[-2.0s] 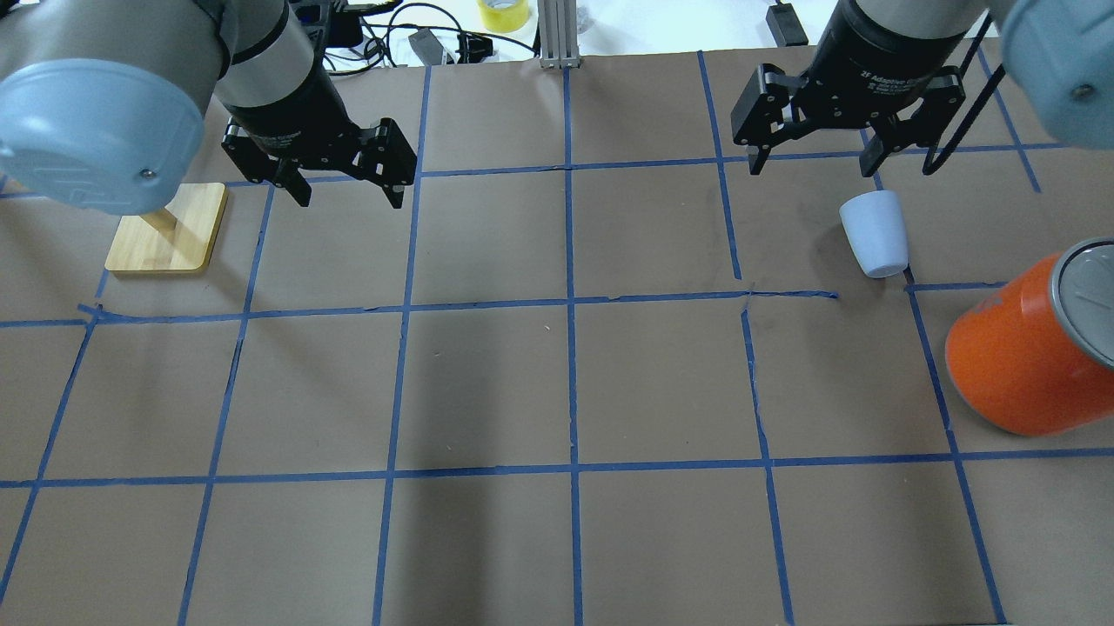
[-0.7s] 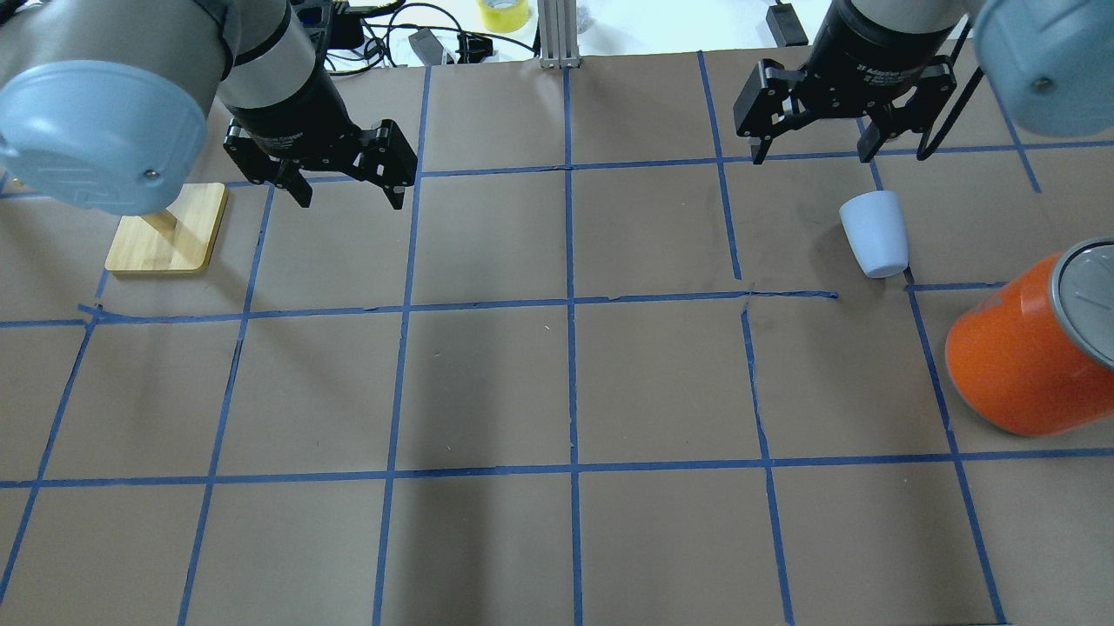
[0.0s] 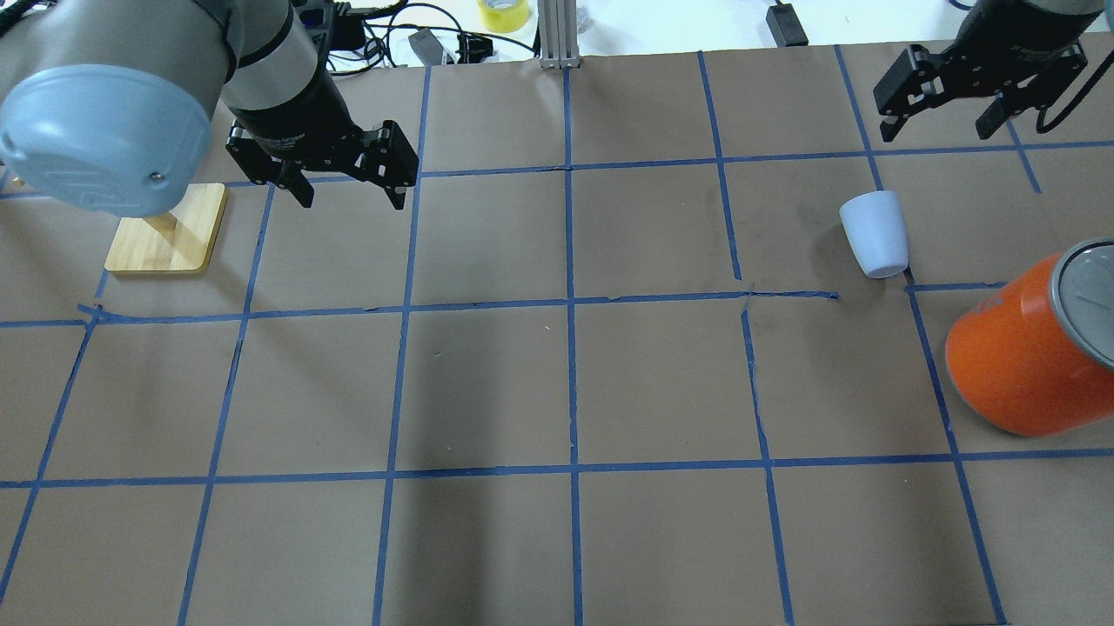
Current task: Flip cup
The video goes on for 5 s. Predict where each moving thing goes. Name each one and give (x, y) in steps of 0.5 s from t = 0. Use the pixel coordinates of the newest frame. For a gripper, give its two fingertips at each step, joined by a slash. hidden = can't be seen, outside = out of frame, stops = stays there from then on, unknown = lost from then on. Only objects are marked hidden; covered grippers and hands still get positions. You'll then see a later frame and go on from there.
robot's right gripper: (891, 133)/(975, 129) (873, 145)/(944, 139) (862, 183)/(926, 178) (863, 203)/(925, 199) (856, 215)/(918, 213) (849, 217)/(909, 215) (849, 214)/(907, 213) (853, 214)/(913, 215) (853, 213)/(913, 221) (851, 222)/(912, 230) (852, 229)/(906, 236)

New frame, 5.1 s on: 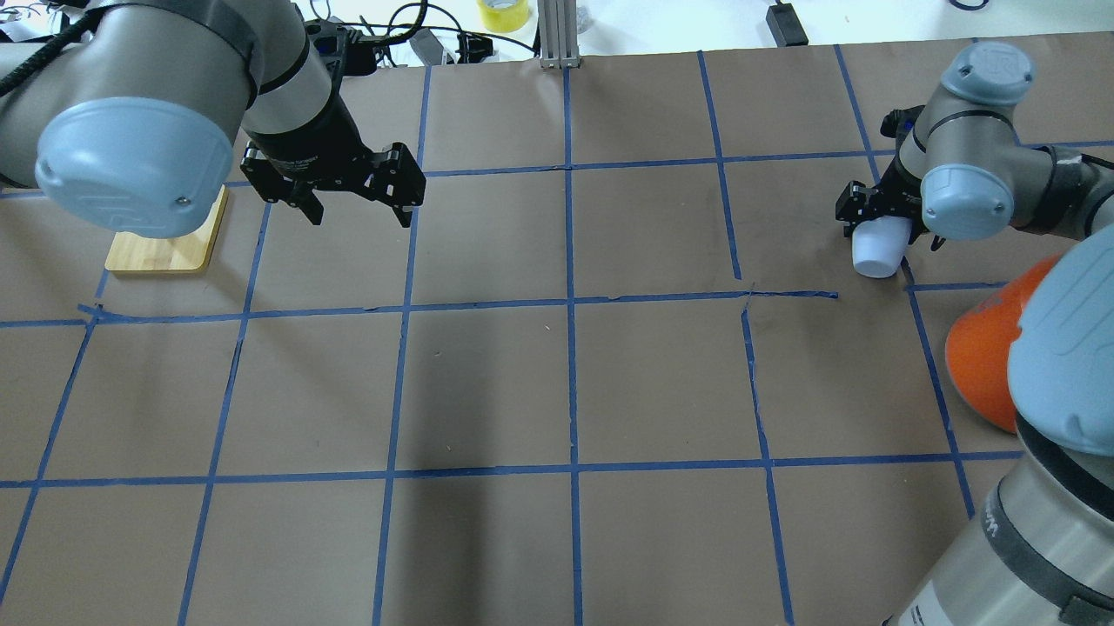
pale blue cup: (883, 235) (874, 228) (865, 222) (788, 227) (722, 241) (665, 256) (641, 258) (623, 254) (602, 254) (575, 261) (555, 262)
robot's right gripper: (853, 231)/(904, 238) (871, 234)/(891, 236) (862, 226)/(875, 227) (779, 229)/(793, 228) (695, 246)/(708, 242) (649, 265)/(660, 257) (628, 263)/(636, 253) (615, 266)/(620, 255) (592, 266)/(594, 254) (562, 283)/(563, 270) (543, 274)/(545, 262)

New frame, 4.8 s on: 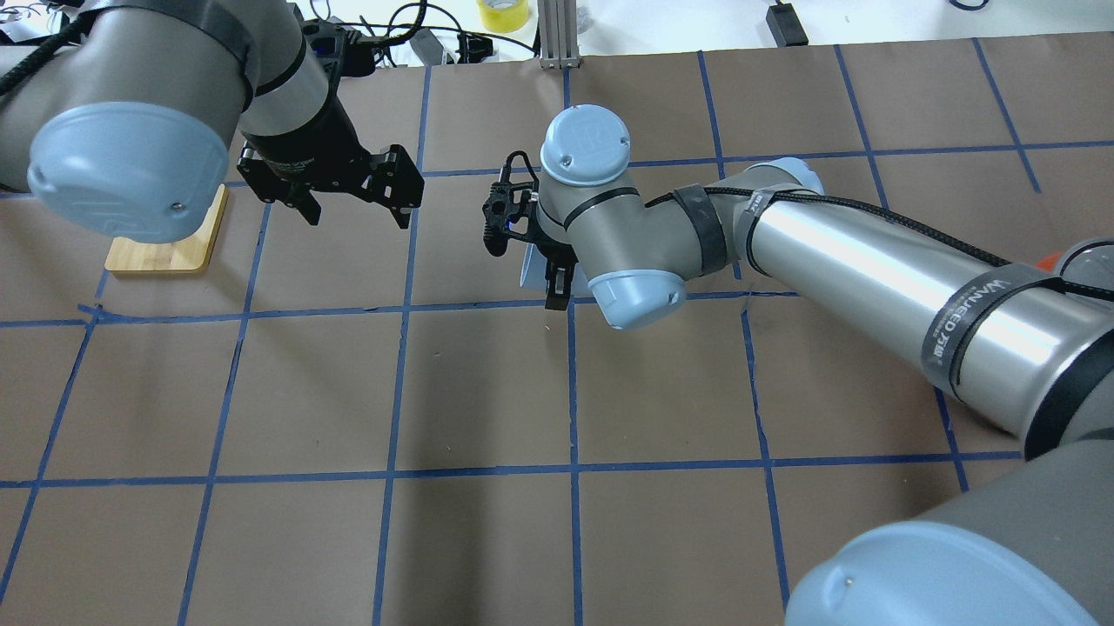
pale blue cup: (560, 264) (548, 260) (535, 266) (525, 270) stops
robot's left gripper: (321, 218)/(403, 220) (320, 218)/(402, 220) (320, 218)/(402, 221) (320, 219)/(402, 221) (320, 219)/(402, 221) (320, 219)/(402, 221) (320, 219)/(402, 222) (322, 223)/(404, 226) (329, 224)/(409, 226) (351, 218)/(424, 223) (396, 227)/(455, 233)
robot's right gripper: (551, 276)/(553, 263) (534, 271)/(535, 258) (527, 272)/(528, 260) (519, 292)/(523, 251) (518, 294)/(522, 248) (517, 270)/(523, 225) (574, 218)/(584, 174) (657, 164)/(691, 121) (710, 142)/(791, 111) (740, 158)/(831, 139) (735, 150)/(830, 144)

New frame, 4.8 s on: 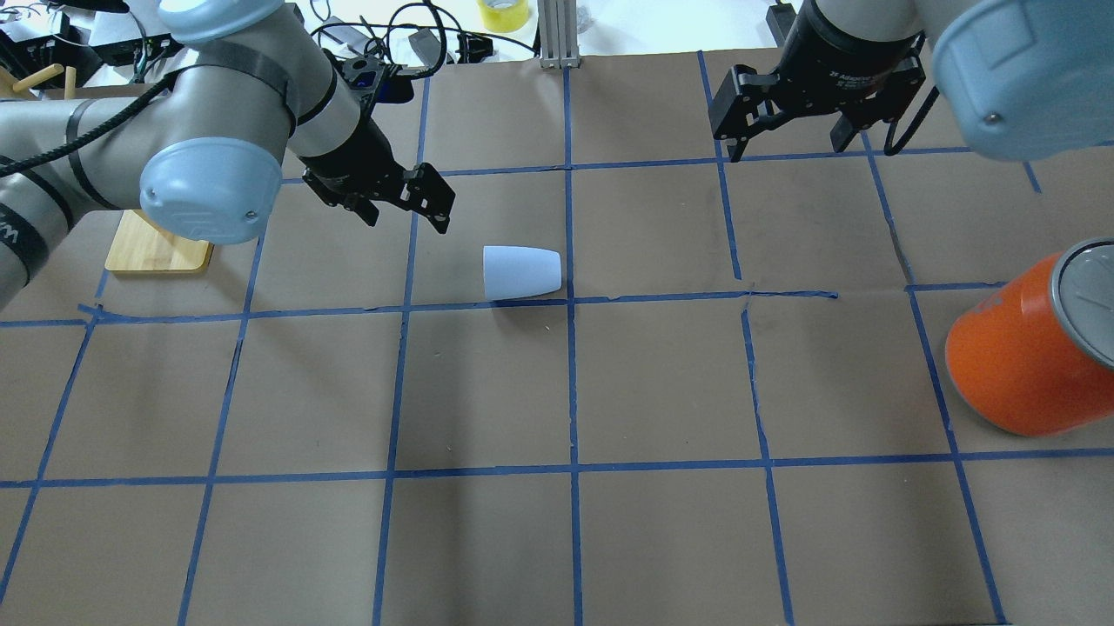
pale blue cup: (522, 271) (522, 271) (522, 271) (521, 270) (517, 267) (514, 264) (496, 250) (456, 226) (365, 202) (299, 189) (308, 203)
robot's left gripper: (378, 221)/(443, 226) (423, 234)/(477, 237) (448, 253)/(496, 255) (476, 264)/(520, 258) (499, 270)/(534, 261) (520, 263)/(529, 260) (517, 237)/(521, 236) (437, 196)/(442, 195) (338, 163)/(344, 163) (323, 189)/(328, 190) (329, 204)/(334, 205)

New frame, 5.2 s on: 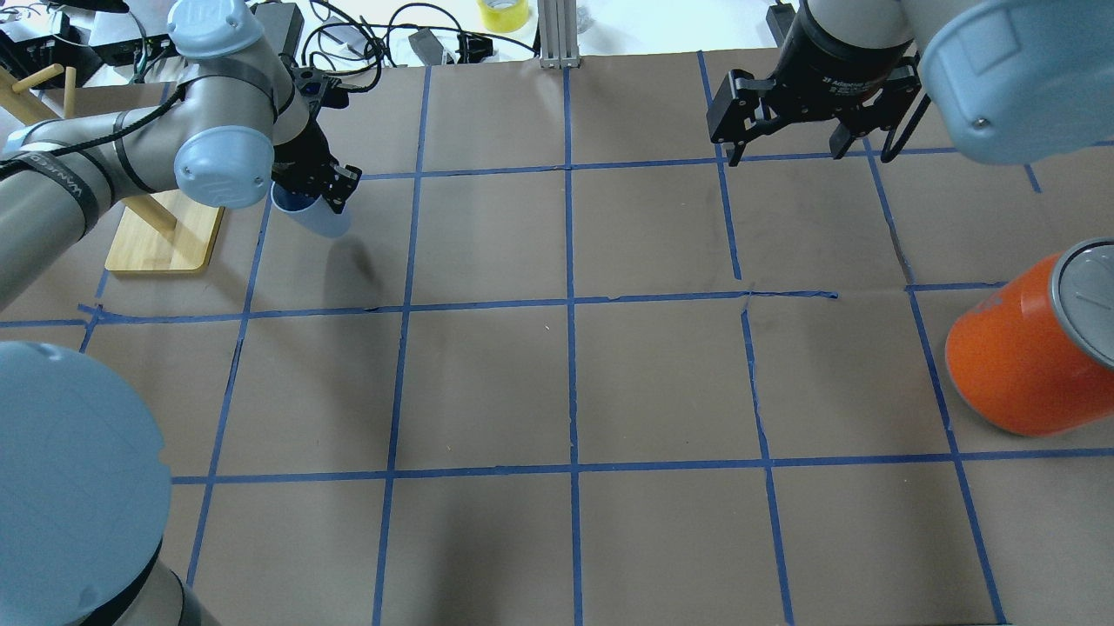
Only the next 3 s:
robot's left gripper: (333, 207)/(338, 208) (340, 213)/(345, 214) (341, 212)/(351, 214) (316, 174)/(353, 181) (247, 125)/(303, 135) (233, 166)/(314, 163) (240, 167)/(330, 153)

